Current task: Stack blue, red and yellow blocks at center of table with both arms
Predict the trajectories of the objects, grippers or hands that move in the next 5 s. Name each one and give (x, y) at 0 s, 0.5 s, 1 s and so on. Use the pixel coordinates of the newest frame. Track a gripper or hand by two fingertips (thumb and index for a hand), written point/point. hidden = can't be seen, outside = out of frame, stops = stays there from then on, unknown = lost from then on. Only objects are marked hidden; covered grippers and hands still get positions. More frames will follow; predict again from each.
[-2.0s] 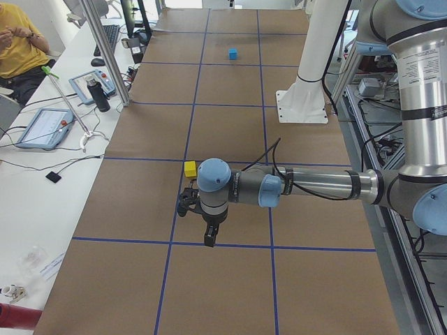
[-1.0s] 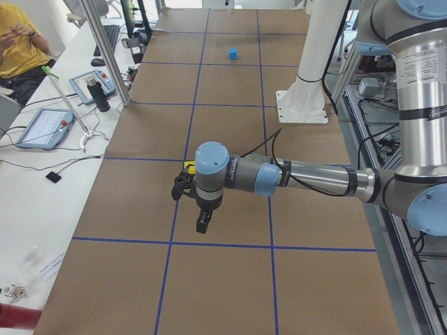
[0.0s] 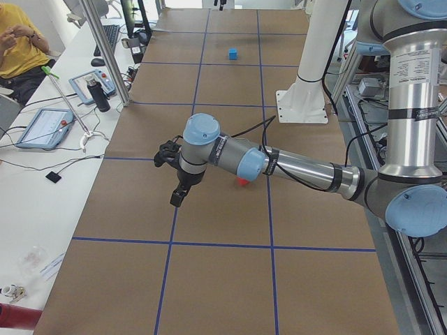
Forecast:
blue block: (233, 54) (233, 54) (233, 54) (233, 54) (227, 57) (220, 61) (216, 71) (216, 89) (216, 100) stops
robot's right gripper: (222, 14)/(217, 10) (227, 33)/(225, 29) (231, 50)/(230, 43) (235, 56)/(233, 49) (235, 57)/(234, 53) (227, 61)/(226, 57) (217, 72)/(217, 68) (217, 97)/(218, 91) (219, 106)/(219, 101) (218, 106)/(218, 97) (203, 88)/(204, 79)

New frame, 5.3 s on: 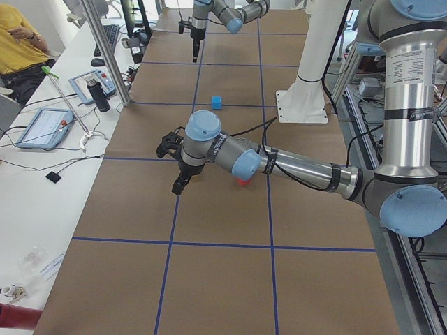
red block: (244, 177) (244, 177) (244, 177) (244, 177) (244, 177) (245, 177) (247, 174) (244, 162) (227, 134) (217, 112) (211, 93)
robot's left gripper: (178, 192)/(191, 173) (190, 179)/(196, 160) (200, 171)/(205, 155) (213, 169)/(225, 157) (232, 174)/(247, 164) (239, 177)/(254, 167) (241, 178)/(252, 171) (242, 169)/(250, 163) (224, 143)/(231, 137) (212, 109)/(216, 102) (209, 96)/(212, 89)
robot's right gripper: (195, 64)/(195, 56) (191, 34)/(189, 27) (198, 17)/(194, 11) (201, 13)/(197, 7) (201, 13)/(197, 7) (201, 13)/(197, 7) (201, 13)/(197, 7) (202, 10)/(199, 5) (211, 11)/(209, 5) (218, 10)/(216, 4) (219, 9)/(217, 3)

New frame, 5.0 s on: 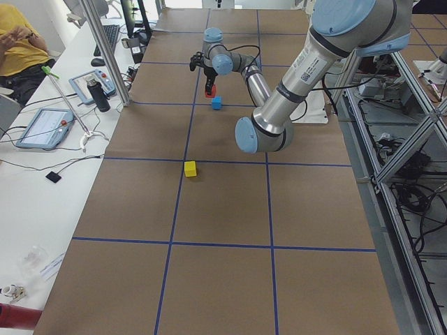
hand on the left: (12, 33)/(17, 37) (13, 36)/(17, 39) (17, 40)/(22, 43) (17, 43)/(22, 46) (15, 44)/(20, 48) (12, 43)/(18, 47) (9, 40)/(15, 44) stops
hand on the right: (15, 29)/(12, 33) (17, 31)/(13, 35) (23, 40)/(19, 43) (22, 40)/(18, 44) (18, 37)/(15, 43) (15, 35)/(13, 41) stops
robot's left gripper: (210, 95)/(212, 89) (212, 95)/(213, 89) (215, 98)/(216, 92) (216, 99)/(217, 93) (215, 99)/(217, 93) (215, 99)/(216, 93) (214, 100)/(215, 94) (215, 100)/(215, 94) (215, 99)/(216, 92) (211, 96)/(214, 86) (197, 109)/(205, 99)

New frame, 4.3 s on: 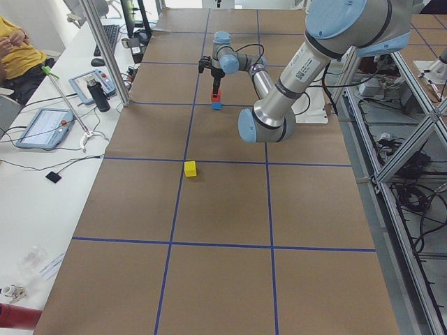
yellow block: (190, 168) (190, 168) (190, 168) (190, 168) (190, 168) (190, 168) (190, 168) (190, 169) (190, 167) (189, 162) (195, 142)
robot's left gripper: (214, 97)/(216, 86) (202, 103)/(208, 92) (187, 129)/(199, 120) (182, 157)/(196, 147) (178, 169)/(194, 161) (180, 168)/(197, 162) (182, 167)/(199, 161) (181, 169)/(199, 164) (182, 172)/(196, 168) (184, 167)/(194, 164) (186, 149)/(194, 142)

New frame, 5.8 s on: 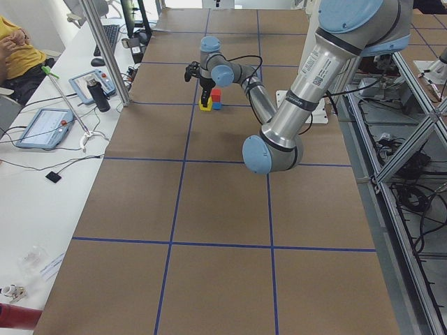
yellow block: (205, 103) (211, 93) (213, 89) stops
robot's left gripper: (205, 108)/(207, 101) (214, 89)/(215, 83) (214, 90)/(215, 84) (216, 91)/(217, 85) (217, 92)/(218, 86) (217, 91)/(218, 85) (217, 91)/(218, 85) (216, 92)/(217, 86) (216, 89)/(219, 78) (210, 98)/(217, 87) (183, 144)/(197, 131)

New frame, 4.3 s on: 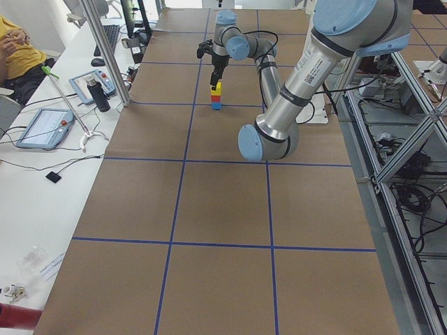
robot's left gripper: (214, 91)/(219, 80) (193, 127)/(205, 115) (174, 191)/(189, 172) (195, 241)/(208, 217) (205, 266)/(216, 240) (213, 275)/(220, 247) (205, 270)/(214, 243) (207, 274)/(217, 247) (214, 285)/(221, 257) (223, 299)/(228, 269) (225, 302)/(230, 272)
robot's right gripper: (220, 9)/(218, 3) (223, 5)/outside (224, 4)/outside (225, 4)/outside (224, 4)/outside (224, 4)/outside (224, 4)/outside (225, 4)/outside (226, 5)/outside (227, 6)/(226, 0) (229, 6)/(228, 1)

